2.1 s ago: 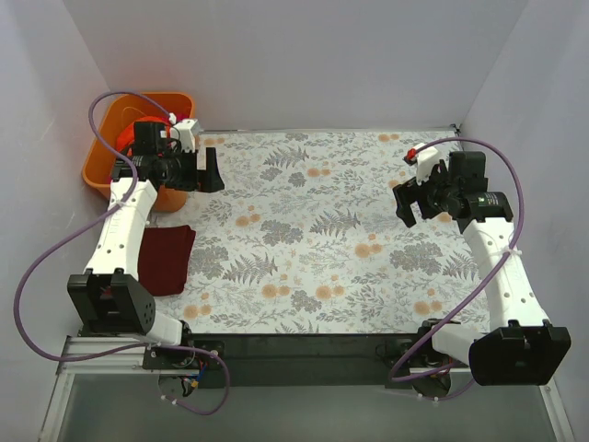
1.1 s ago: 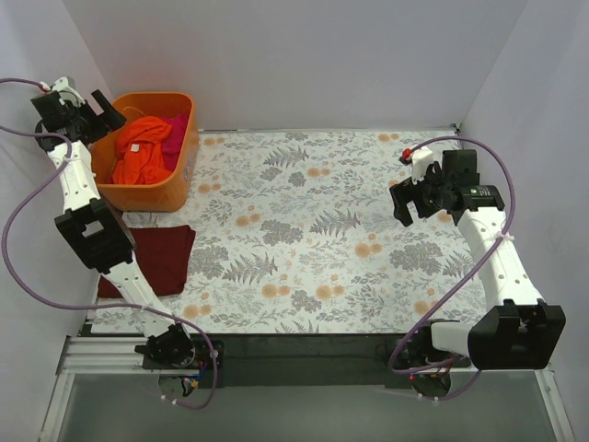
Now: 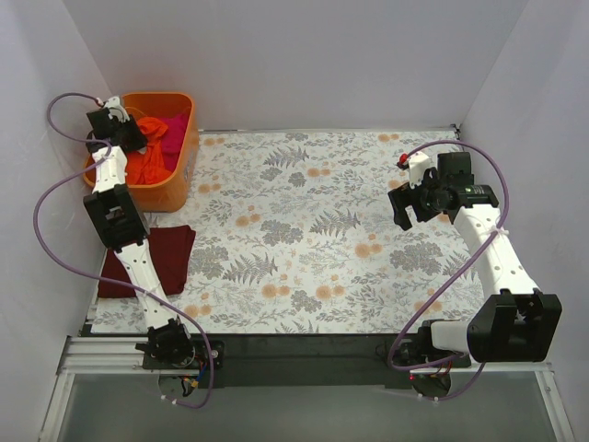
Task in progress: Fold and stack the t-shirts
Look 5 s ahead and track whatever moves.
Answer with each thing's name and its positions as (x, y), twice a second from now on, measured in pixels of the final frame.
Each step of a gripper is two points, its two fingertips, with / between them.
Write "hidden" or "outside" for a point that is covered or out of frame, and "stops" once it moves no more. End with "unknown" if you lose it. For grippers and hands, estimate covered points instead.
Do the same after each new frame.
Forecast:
orange t-shirt: (144, 155) (140, 135) (233, 98) (333, 247) (342, 268) (340, 267) (329, 269) (318, 271) stops
robot's left gripper: (141, 141)/(147, 139) (130, 85)/(133, 84) (246, 22)/(249, 24) (227, 176)/(245, 175) (259, 217)/(279, 224) (262, 221)/(271, 225) (223, 254)/(225, 254) stops
robot's right gripper: (396, 220)/(422, 205) (394, 218)/(420, 203) (398, 213)/(427, 198) (404, 222)/(430, 203) (407, 275)/(421, 262) (419, 275)/(419, 275) (411, 238)/(415, 236) (347, 205)/(355, 195) (332, 223)/(338, 214) (346, 217)/(346, 217) (357, 298)/(354, 283)

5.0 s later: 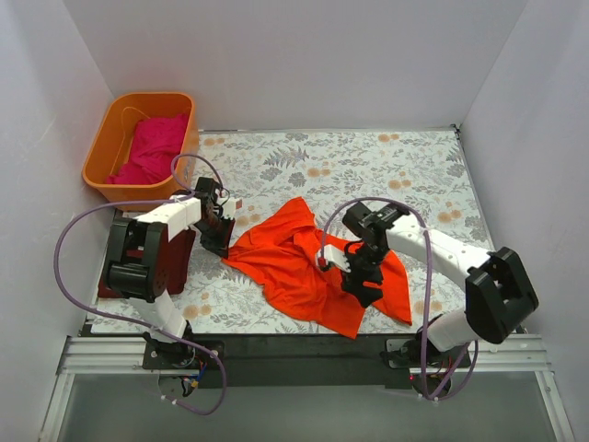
orange t-shirt: (318, 271) (318, 271) (318, 271) (315, 272) (313, 274) (313, 274) (311, 273) (307, 270) (304, 266) stops
robot's left gripper: (226, 257)/(228, 258) (226, 258)/(229, 259) (226, 260)/(229, 261) (218, 261)/(221, 262) (259, 201)/(266, 205) (294, 224)/(301, 233) (301, 227)/(304, 233) (265, 176)/(266, 177) (233, 189)/(235, 190) (231, 195)/(233, 196) (230, 198)/(232, 199)
robot's right gripper: (362, 305)/(358, 285) (345, 284)/(348, 276) (340, 289)/(345, 283) (360, 273)/(360, 273) (371, 269)/(371, 269) (369, 269)/(369, 269) (368, 268)/(368, 268) (393, 233)/(393, 233) (348, 281)/(348, 271) (349, 275)/(352, 268) (346, 284)/(349, 278)

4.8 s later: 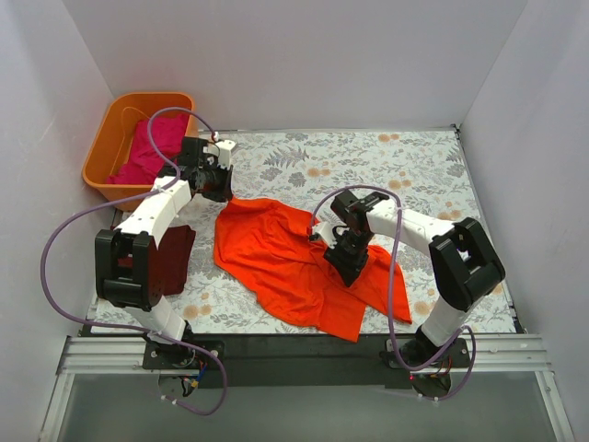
orange t-shirt: (304, 266) (304, 266) (304, 266) (304, 266) (304, 261) (311, 222) (308, 179) (313, 146) (338, 196) (327, 266) (314, 287)
robot's left gripper: (231, 196)/(233, 197) (230, 201)/(232, 202) (230, 202)/(231, 202) (229, 202)/(231, 203) (228, 201)/(230, 201) (213, 132)/(215, 133) (182, 101)/(185, 102) (176, 72)/(179, 72) (113, 118)/(118, 120) (72, 146)/(77, 148) (196, 171)/(198, 172)
robot's right gripper: (346, 285)/(350, 278) (344, 288)/(350, 277) (344, 287)/(347, 281) (345, 286)/(347, 282) (354, 280)/(354, 280) (395, 195)/(395, 195) (449, 147)/(449, 147) (475, 84)/(475, 84) (574, 113)/(574, 113) (574, 123)/(574, 123) (428, 200)/(428, 200)

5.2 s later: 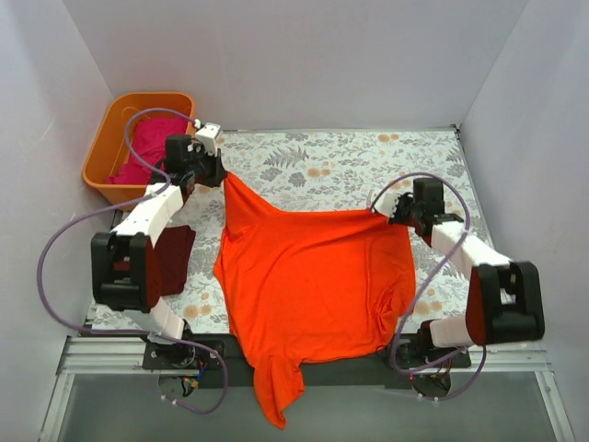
orange t-shirt: (310, 285) (331, 240) (331, 239) (331, 240) (332, 241) (334, 245) (338, 252) (340, 256) stops
robot's left gripper: (226, 172)/(228, 173) (257, 141)/(259, 142) (253, 145)/(255, 146) (257, 152)/(259, 153) (254, 158)/(256, 159) (264, 190)/(265, 191) (266, 236)/(268, 237) (261, 243)/(263, 244) (264, 242)/(266, 244) (280, 226)/(288, 231) (291, 225)/(303, 230)
robot's right gripper: (408, 207)/(408, 207) (417, 161)/(417, 161) (415, 161)/(415, 161) (415, 167)/(415, 167) (411, 167)/(411, 167) (418, 172)/(418, 172) (423, 199)/(423, 199) (426, 201)/(426, 201) (430, 208)/(431, 205) (430, 183)/(434, 176) (415, 206)/(418, 202)

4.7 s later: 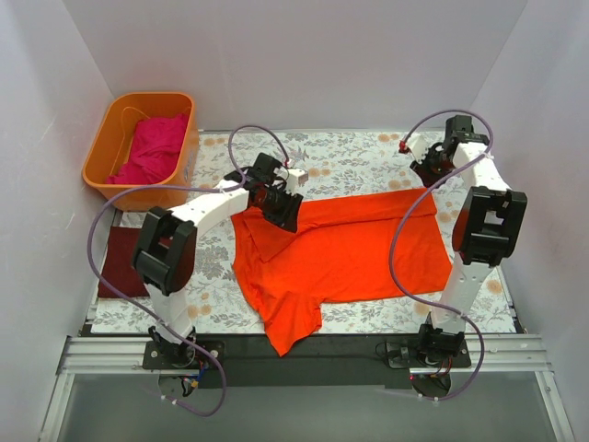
robot's left gripper: (288, 226)/(297, 231) (292, 222)/(305, 227) (292, 223)/(305, 229) (318, 243)/(323, 247) (234, 194)/(237, 194) (233, 218)/(235, 218) (232, 219)/(233, 219) (237, 214)/(238, 213) (240, 219)/(242, 219) (239, 220)/(240, 220) (235, 218)/(237, 217)
robot's right gripper: (425, 186)/(428, 181) (414, 207)/(418, 203) (414, 208)/(418, 204) (414, 209)/(418, 204) (363, 197)/(365, 194) (284, 241)/(284, 238) (267, 266)/(267, 261) (269, 269)/(269, 262) (270, 273)/(271, 264) (269, 264)/(269, 264) (269, 262)/(269, 262)

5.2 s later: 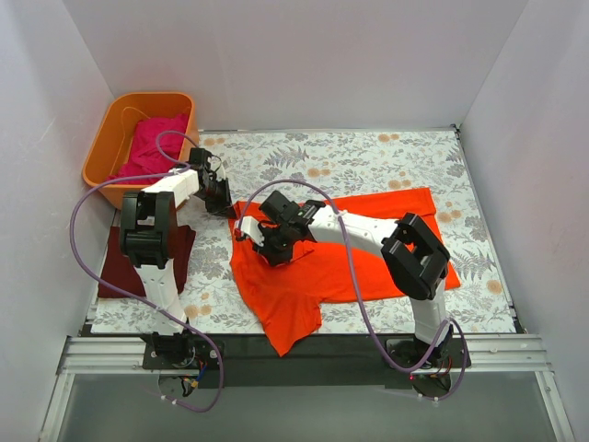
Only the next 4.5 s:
orange t-shirt: (338, 257) (334, 257) (330, 257) (329, 257) (329, 256) (329, 252) (331, 244) (331, 244) (316, 228) (313, 221)
robot's left gripper: (234, 217)/(236, 217) (230, 215)/(232, 214) (226, 211)/(228, 211) (231, 182)/(236, 182) (234, 206)/(238, 206) (230, 192)/(234, 192) (233, 168)/(238, 168) (245, 215)/(250, 215) (233, 187)/(237, 187) (232, 172)/(246, 173)
robot's right gripper: (271, 265)/(271, 265) (278, 277)/(278, 277) (280, 266)/(282, 256) (368, 203)/(373, 197) (399, 209)/(404, 205) (403, 200)/(410, 195) (399, 191)/(412, 179) (404, 198)/(417, 186) (402, 209)/(414, 197) (399, 198)/(413, 185)

